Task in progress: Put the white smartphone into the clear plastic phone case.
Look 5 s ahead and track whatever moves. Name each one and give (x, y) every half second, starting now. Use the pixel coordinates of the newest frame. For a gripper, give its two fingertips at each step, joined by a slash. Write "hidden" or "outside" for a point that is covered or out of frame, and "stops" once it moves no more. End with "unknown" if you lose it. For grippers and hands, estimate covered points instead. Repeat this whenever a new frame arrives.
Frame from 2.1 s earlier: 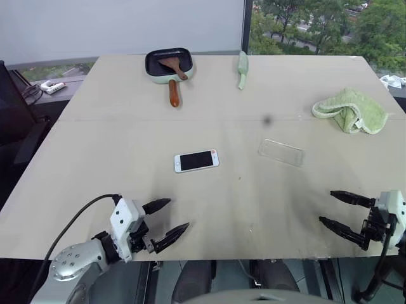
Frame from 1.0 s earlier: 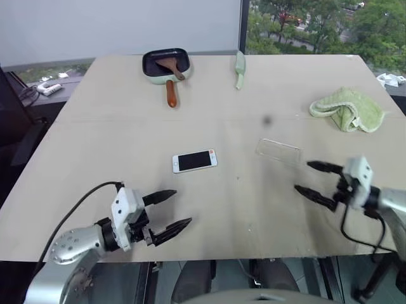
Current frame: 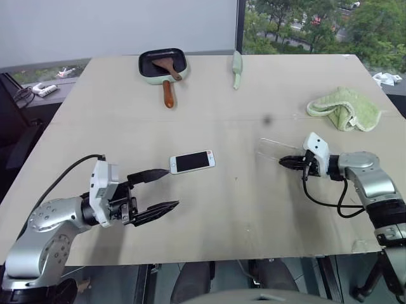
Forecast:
white smartphone: (193, 161) (193, 161) (193, 161) (193, 161) (193, 161) (195, 159) (201, 155) (210, 156) (223, 154) (227, 154) (227, 153)
clear plastic phone case: (279, 152) (270, 173) (261, 194) (261, 193) (262, 193) (263, 192) (266, 192) (266, 193) (263, 192) (261, 192) (258, 190)
left gripper: (169, 171)/(180, 202) (170, 174)/(178, 206) (171, 177)/(178, 209) (172, 167)/(180, 195) (174, 157)/(183, 180) (177, 152)/(186, 171) (182, 150)/(189, 168) (191, 148)/(198, 166) (203, 143)/(210, 161) (206, 143)/(215, 161) (206, 143)/(216, 161)
right gripper: (279, 160)/(278, 162) (273, 182)/(272, 185) (265, 202)/(265, 208) (263, 194)/(262, 210) (260, 186)/(259, 212) (260, 178)/(258, 210) (263, 163)/(257, 194) (266, 150)/(254, 176) (257, 157)/(246, 173) (230, 169)/(230, 173) (230, 154)/(232, 158)

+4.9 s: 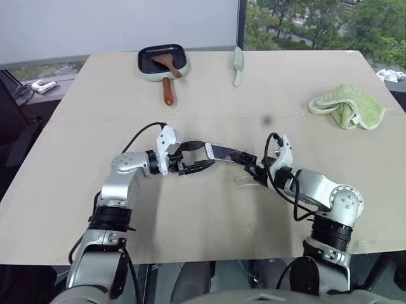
white smartphone: (227, 154) (228, 148) (227, 141) (231, 131) (239, 120) (275, 121) (277, 172) (275, 178) (271, 185) (268, 189) (269, 192)
clear plastic phone case: (259, 191) (254, 188) (253, 187) (253, 187) (253, 187) (253, 187) (255, 187) (275, 186) (269, 193) (266, 196) (266, 196)
left gripper: (206, 143)/(216, 161) (206, 142)/(216, 159) (205, 143)/(215, 160) (210, 142)/(220, 162) (219, 142)/(227, 167) (207, 141)/(213, 168) (206, 153)/(208, 186) (204, 156)/(206, 188) (204, 154)/(206, 186) stops
right gripper: (230, 155)/(232, 158) (230, 150)/(233, 155) (230, 144)/(232, 148) (235, 133)/(237, 136) (243, 120)/(244, 123) (280, 122)/(281, 124) (281, 166)/(283, 168) (275, 176)/(277, 178) (270, 183)/(272, 185) (265, 186)/(266, 189) (266, 189)/(268, 192)

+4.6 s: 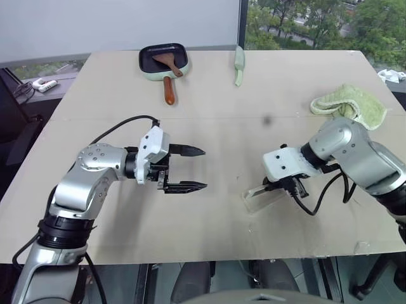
white smartphone: (268, 189) (269, 192) (271, 196) (267, 194) (264, 189) (263, 187) (265, 187) (263, 184) (262, 180) stops
clear plastic phone case: (266, 196) (266, 196) (267, 197) (266, 197) (265, 196) (265, 196) (266, 196) (264, 192) (261, 188) stops
left gripper: (206, 153)/(207, 185) (207, 153)/(209, 186) (208, 154)/(210, 187) (213, 156)/(212, 190) (213, 156)/(213, 189) (214, 156)/(213, 190) (213, 158)/(213, 193) (212, 160)/(211, 194) (210, 161)/(209, 195) (209, 161)/(208, 195) (205, 159)/(206, 192)
right gripper: (265, 186)/(266, 189) (266, 190)/(268, 192) (267, 194)/(269, 196) (261, 191)/(264, 197) (253, 184)/(261, 204) (254, 171)/(268, 201) (278, 199)/(287, 222) (260, 201)/(264, 213) (246, 201)/(246, 208) (248, 193)/(249, 214) (264, 172)/(264, 197)

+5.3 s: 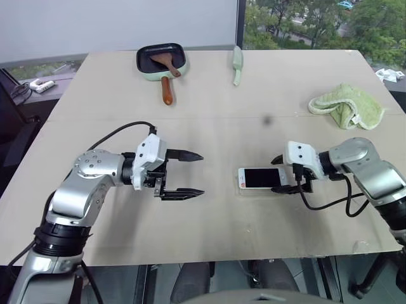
white smartphone: (262, 179) (264, 177) (266, 176) (270, 179) (270, 182) (270, 183) (270, 184) (271, 185) (271, 185) (271, 185) (270, 190)
left gripper: (204, 158)/(205, 191) (205, 156)/(206, 190) (206, 155)/(208, 189) (223, 156)/(223, 177) (241, 171)/(241, 179) (246, 180)/(246, 182) (258, 180)/(258, 182) stops
right gripper: (271, 163)/(271, 189) (274, 163)/(275, 189) (276, 163)/(278, 188) (278, 166)/(282, 191) (279, 168)/(283, 193) (281, 169)/(284, 194) (280, 170)/(283, 195) (281, 171)/(283, 196) (283, 171)/(285, 197) (287, 159)/(288, 166) (289, 175)/(289, 177)

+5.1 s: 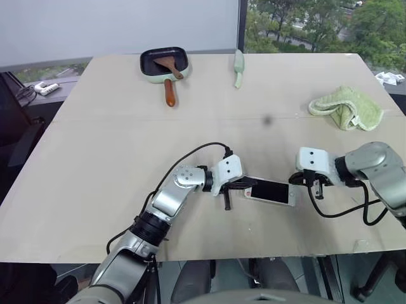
white smartphone: (270, 191) (270, 191) (270, 191) (272, 191) (264, 190) (256, 187) stops
clear plastic phone case: (264, 189) (264, 189) (262, 189) (265, 189) (261, 189) (255, 188) stops
left gripper: (258, 182)/(258, 184) (258, 182)/(258, 184) (246, 161)/(246, 163) (234, 180)/(234, 182) (246, 187)/(246, 189) (243, 186)/(243, 188) (230, 182)/(230, 184) (235, 178)/(235, 180) (242, 169)/(242, 171) (254, 170)/(254, 172) (251, 177)/(251, 179)
right gripper: (289, 179)/(289, 182) (289, 165)/(289, 167) (304, 184)/(304, 187) (308, 191)/(308, 194) (296, 193)/(297, 196) (280, 188)/(281, 191) (280, 188)/(281, 191) (278, 181)/(279, 184) (275, 170)/(275, 173) (272, 160)/(271, 162) (272, 173)/(271, 175)

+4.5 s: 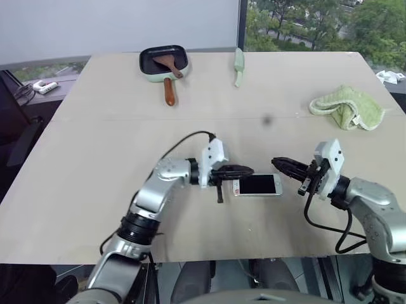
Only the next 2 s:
left gripper: (254, 170)/(254, 172) (251, 177)/(251, 179) (247, 184)/(247, 186) (247, 186)/(247, 188) (230, 167)/(236, 183)
right gripper: (272, 160)/(271, 162) (272, 173)/(271, 175) (272, 186)/(271, 189) (273, 191)/(272, 193) (288, 175)/(277, 190)

